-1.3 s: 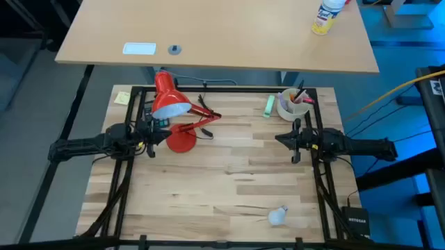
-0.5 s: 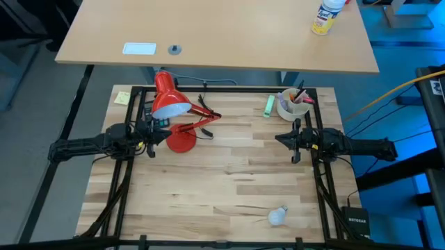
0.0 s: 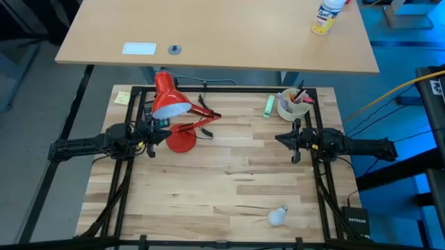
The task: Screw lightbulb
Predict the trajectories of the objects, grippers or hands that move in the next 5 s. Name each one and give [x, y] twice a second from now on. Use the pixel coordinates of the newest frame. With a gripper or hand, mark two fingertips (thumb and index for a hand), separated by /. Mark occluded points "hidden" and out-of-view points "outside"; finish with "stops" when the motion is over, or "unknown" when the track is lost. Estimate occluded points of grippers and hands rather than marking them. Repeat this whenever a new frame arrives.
robot's left gripper: [172, 133]/[172, 133] [172, 133]/[172, 133] [172, 133]/[172, 133] [172, 131]/[172, 131] [171, 130]/[171, 130] [170, 128]/[170, 128] [179, 152]/[179, 152] [190, 189]/[190, 189] [206, 191]/[206, 191] [213, 198]/[213, 198] [216, 203]/[216, 203]
robot's right gripper: [275, 138]/[275, 137] [275, 138]/[275, 137] [275, 138]/[275, 137] [275, 142]/[275, 141] [276, 144]/[275, 143] [276, 146]/[276, 145] [280, 148]/[279, 147] [280, 153]/[279, 153] [272, 180]/[272, 179] [288, 213]/[288, 211] [289, 212]/[285, 202]

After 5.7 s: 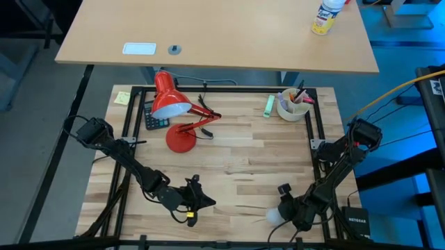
white light bulb: [276, 215] [272, 213] [261, 206] [248, 201] [243, 197] [243, 197] [242, 197] [240, 196] [236, 188] [230, 180] [224, 176]
human hand: outside outside outside outside [73, 25]/[78, 26] [82, 9]/[88, 9] outside outside [29, 9]/[36, 12] [52, 5]/[58, 8] [73, 11]/[81, 10]
robot's left gripper: [216, 203]/[216, 203] [218, 197]/[218, 198] [220, 186]/[221, 199] [219, 186]/[220, 200] [219, 186]/[220, 201] [221, 187]/[220, 206] [220, 183]/[221, 202] [219, 183]/[220, 202] [219, 184]/[220, 202] [226, 178]/[225, 199] [229, 168]/[229, 189]
robot's right gripper: [282, 213]/[279, 206] [280, 212]/[278, 207] [267, 206]/[266, 201] [252, 203]/[252, 198] [249, 200]/[249, 195] [249, 201]/[249, 195] [249, 201]/[249, 195] [246, 200]/[246, 195] [241, 191]/[241, 186] [228, 187]/[228, 182] [222, 187]/[221, 182]

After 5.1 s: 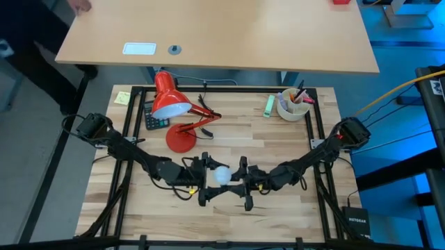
white light bulb: [223, 176] [222, 175] [221, 174] [221, 176] [221, 179] [220, 181] [220, 181] [220, 180] [227, 178] [236, 166] [245, 153]
human hand: [75, 13]/[83, 12] [62, 41]/[72, 39] [65, 60]/[74, 59] [48, 69]/[53, 71] [31, 78]/[31, 83] [20, 79]/[18, 87] [32, 51]/[34, 58] [40, 24]/[40, 32] [44, 20]/[47, 29] [46, 27]/[45, 35] [47, 34]/[44, 42]
robot's left gripper: [229, 168]/[229, 189] [229, 171]/[229, 183] [229, 173]/[229, 181] [228, 175]/[228, 182] [220, 181]/[220, 188] [219, 180]/[219, 186] [218, 181]/[218, 187] [218, 179]/[218, 188] [208, 171]/[209, 183] [169, 147]/[176, 155] [171, 138]/[176, 145]
robot's right gripper: [221, 186]/[220, 180] [220, 186]/[220, 180] [221, 189]/[220, 179] [242, 185]/[241, 169] [233, 185]/[232, 168] [220, 189]/[219, 173] [216, 190]/[216, 174] [217, 189]/[216, 176] [227, 183]/[225, 170] [243, 169]/[243, 155] [242, 161]/[242, 147]

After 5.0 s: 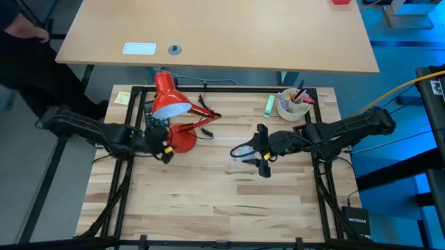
white light bulb: [245, 153] [242, 147] [240, 142] [239, 140] [237, 136] [232, 119] [223, 108] [214, 106] [212, 110] stops
red desk lamp: [181, 114] [181, 114] [181, 114] [186, 122] [186, 127] [186, 128] [186, 128] [187, 129] stops
human hand: [47, 34]/[44, 42] [41, 36]/[36, 45] [35, 48]/[27, 56] [43, 29]/[36, 37] [59, 19]/[51, 27] [45, 18]/[46, 24] outside outside outside outside outside
robot's left gripper: [171, 138]/[176, 145] [174, 114]/[179, 122] [174, 119]/[179, 126] [180, 131]/[183, 138] [184, 141]/[187, 148] [171, 121]/[173, 129] [151, 90]/[154, 99] [152, 82]/[155, 93] [154, 87]/[152, 101] [152, 81]/[150, 96] [149, 77]/[149, 88]
robot's right gripper: [242, 161]/[242, 147] [241, 153]/[240, 140] [237, 148]/[238, 135] [237, 146]/[238, 133] [235, 143]/[237, 130] [230, 120]/[233, 105] [218, 117]/[220, 101] [213, 115]/[213, 99] stops

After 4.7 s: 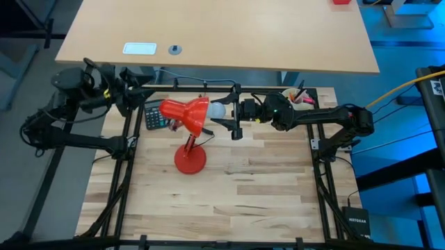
white light bulb: [211, 110] [211, 110] [211, 110] [211, 110] [211, 110] [211, 109] [213, 107] [213, 113] [207, 116] [200, 117] [197, 116]
red desk lamp: [188, 132] [188, 132] [188, 132] [189, 132] [190, 133] [189, 131] [189, 132] [187, 138] [185, 141] stops
robot's left gripper: [152, 77]/[153, 90] [150, 78]/[152, 91] [149, 80]/[150, 93] [168, 91]/[167, 106] [172, 96]/[169, 112] [180, 97]/[178, 111] [178, 101]/[176, 111] [177, 101]/[173, 111] [176, 104]/[171, 113] [177, 105]/[172, 115] [182, 106]/[176, 117]
robot's right gripper: [211, 117]/[211, 101] [211, 117]/[211, 102] [211, 117]/[211, 101] [211, 117]/[211, 102] [211, 117]/[211, 101] [211, 117]/[211, 102] [213, 113]/[214, 97] [213, 123]/[216, 105] [198, 128]/[202, 111] [190, 125]/[194, 108] [188, 123]/[192, 105]

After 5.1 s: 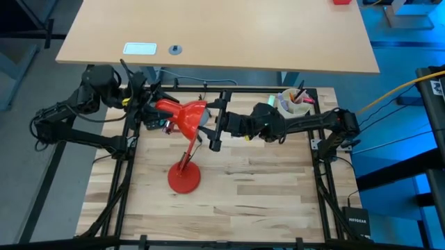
robot's left gripper: [182, 107]/[177, 118] [182, 109]/[177, 124] [182, 109]/[178, 126] [183, 112]/[179, 129] [183, 112]/[179, 129] [184, 111]/[180, 128] [177, 109]/[173, 126] stops
robot's right gripper: [188, 122]/[192, 104] [188, 122]/[191, 106] [189, 121]/[189, 110] [189, 119]/[188, 116] [191, 111]/[187, 116] stops

